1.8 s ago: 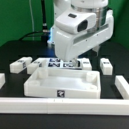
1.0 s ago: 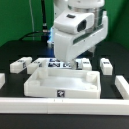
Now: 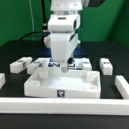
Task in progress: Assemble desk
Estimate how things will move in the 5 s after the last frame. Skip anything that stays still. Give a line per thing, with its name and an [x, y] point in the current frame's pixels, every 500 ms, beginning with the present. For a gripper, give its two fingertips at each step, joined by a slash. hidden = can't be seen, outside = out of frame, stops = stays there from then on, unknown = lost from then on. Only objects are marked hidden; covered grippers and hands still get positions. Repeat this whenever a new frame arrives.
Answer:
white square desk top: [64, 83] [64, 83] [64, 83] [64, 83] [63, 84] [61, 84] [65, 85] [69, 87] [77, 89] [83, 90] [84, 90]
gripper: [66, 71]/[70, 64] [61, 74]/[65, 66] [58, 76]/[62, 69] [56, 80]/[60, 72] [58, 76]/[58, 75] [58, 76]/[58, 75] [58, 77]/[58, 76] [59, 78]/[59, 77] [65, 80]/[65, 79] [73, 82]/[73, 81] [73, 82]/[73, 81]

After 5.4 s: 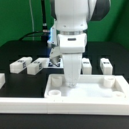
gripper: [73, 86]/[73, 77] [78, 75]/[81, 68] [89, 67]/[94, 61] [85, 66]/[97, 60] [91, 64]/[109, 61] [98, 64]/[118, 63] [97, 63]/[117, 62] [100, 62]/[119, 61] [99, 62]/[118, 61] [98, 65]/[116, 65] [99, 69]/[116, 68]

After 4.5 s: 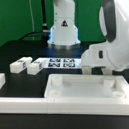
white desk leg with tags: [106, 66] hidden hidden hidden [107, 59] [108, 51] [110, 51] [112, 49] [117, 51] [117, 51] [117, 53]
gripper: [98, 65]/[116, 65] [99, 69]/[116, 68] [104, 69]/[112, 69] [104, 64]/[112, 64] [104, 58]/[113, 57] [104, 49]/[114, 48] [106, 44]/[117, 43] [108, 39]/[119, 38] [111, 33]/[122, 32] [109, 31]/[121, 30] [110, 34]/[121, 32]

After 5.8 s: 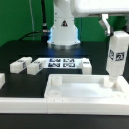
white desk leg with tags: [118, 55] [120, 60] [123, 64] [123, 67] [123, 71] [123, 74] stops
gripper: [112, 35]/[123, 34] [117, 39]/[128, 39] [119, 43]/outside [120, 48]/outside [119, 52]/outside [119, 54]/outside [120, 54]/outside [113, 54]/outside [114, 41]/outside [113, 52]/outside [114, 56]/outside

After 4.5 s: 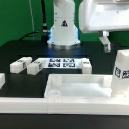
white desk leg with tags: [123, 74] [123, 74] [123, 74] [123, 73] [122, 73] [120, 73] stops
gripper: [113, 52]/outside [114, 56]/outside [111, 62]/outside [117, 60]/[127, 58] [117, 60]/[128, 58] [114, 59]/[127, 59] [117, 59]/[128, 60] [117, 58]/outside [111, 59]/outside [111, 62]/outside [110, 64]/outside

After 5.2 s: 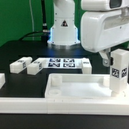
gripper: [110, 64]/[128, 57] [115, 62]/[123, 59] [115, 62]/[124, 59] [113, 61]/[126, 60] [114, 60]/[126, 62] [111, 60]/outside [107, 62]/outside [109, 63]/outside [110, 65]/[128, 59] [115, 64]/[123, 61] [114, 64]/[124, 61]

